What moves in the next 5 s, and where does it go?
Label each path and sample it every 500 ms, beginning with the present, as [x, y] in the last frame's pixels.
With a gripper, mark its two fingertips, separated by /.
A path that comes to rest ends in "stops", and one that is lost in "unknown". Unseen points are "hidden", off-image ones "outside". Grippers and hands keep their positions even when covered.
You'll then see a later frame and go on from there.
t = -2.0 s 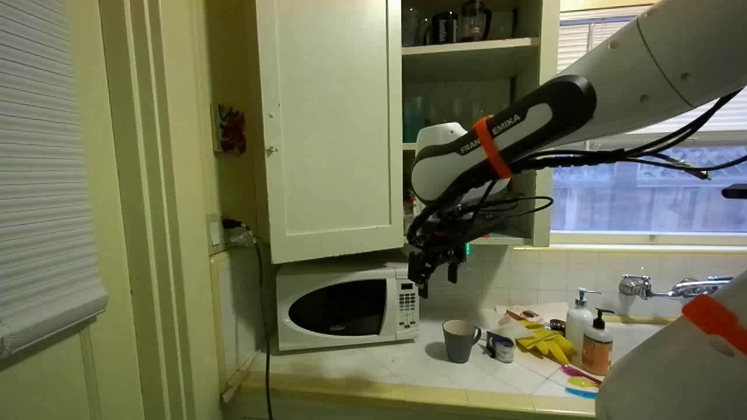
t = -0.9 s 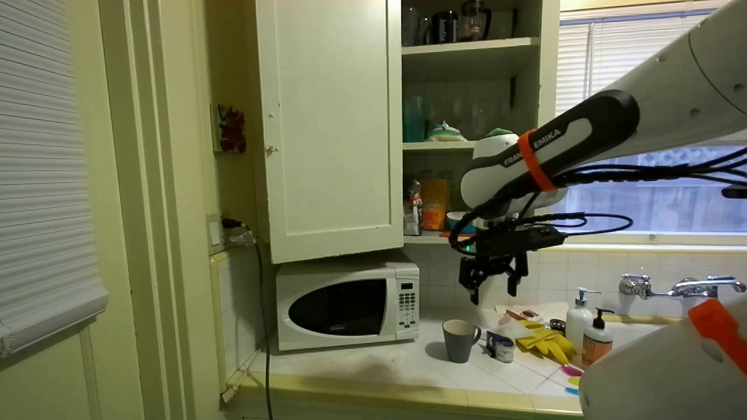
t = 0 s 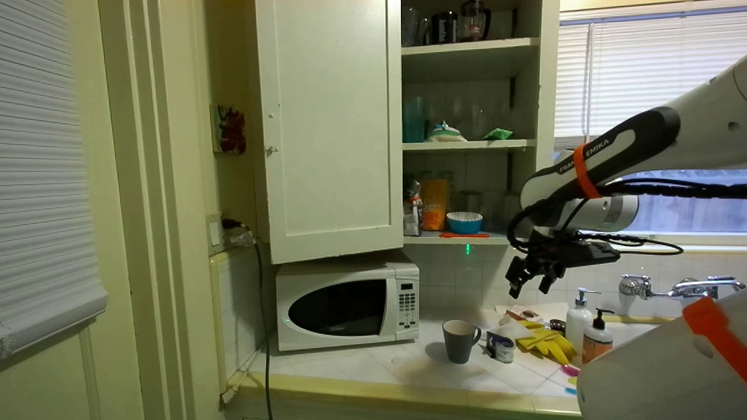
gripper: [541, 292]/[514, 297] [540, 293]/[513, 298] [554, 304]/[525, 309] [569, 317]/[538, 321] [569, 316]/[538, 320] [569, 316]/[538, 320] [577, 322]/[546, 326] [596, 332]/[565, 336] [602, 346]/[577, 350] [603, 351]/[577, 356] [619, 360]/[591, 365]

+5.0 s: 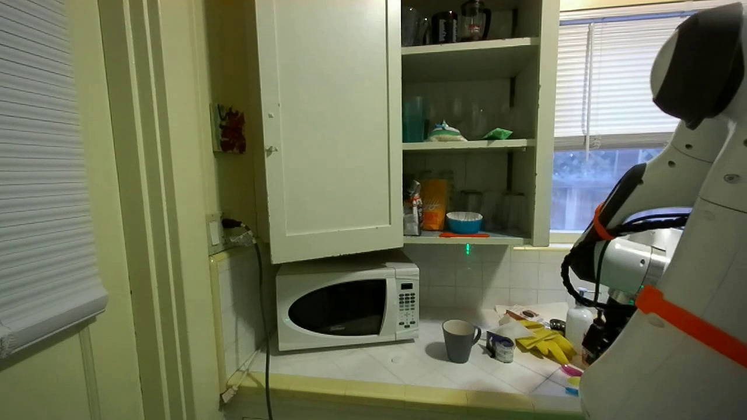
gripper: [619, 360]/[591, 365] [624, 363]/[595, 367] [624, 361]/[594, 364] [634, 366]/[602, 369] [630, 367]/[598, 369] [633, 372]/[601, 374] [627, 376]/[595, 379] [617, 386]/[597, 388] [608, 385]/[600, 386] [602, 383]/[595, 384] [583, 377]/[577, 378]

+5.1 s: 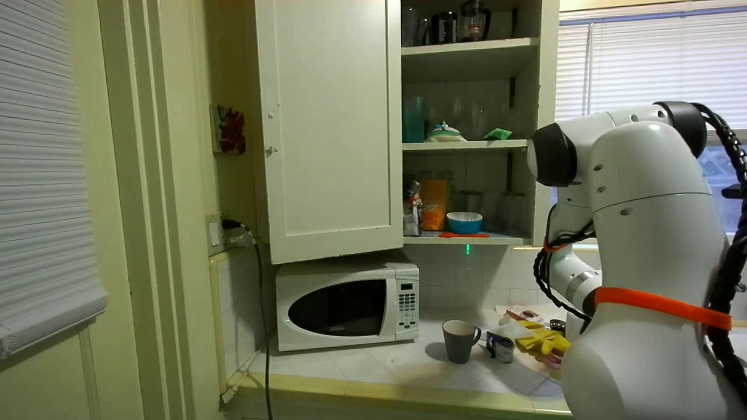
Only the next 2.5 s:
pink plastic spoon: [574, 367] [566, 355] [557, 343] [543, 330] [522, 327] [513, 331]
gripper: [582, 376]/[576, 377] [586, 371]/[581, 375] [577, 353]/[574, 358] [553, 327]/[551, 334] [533, 319]/[532, 326] [524, 323]/[525, 330]

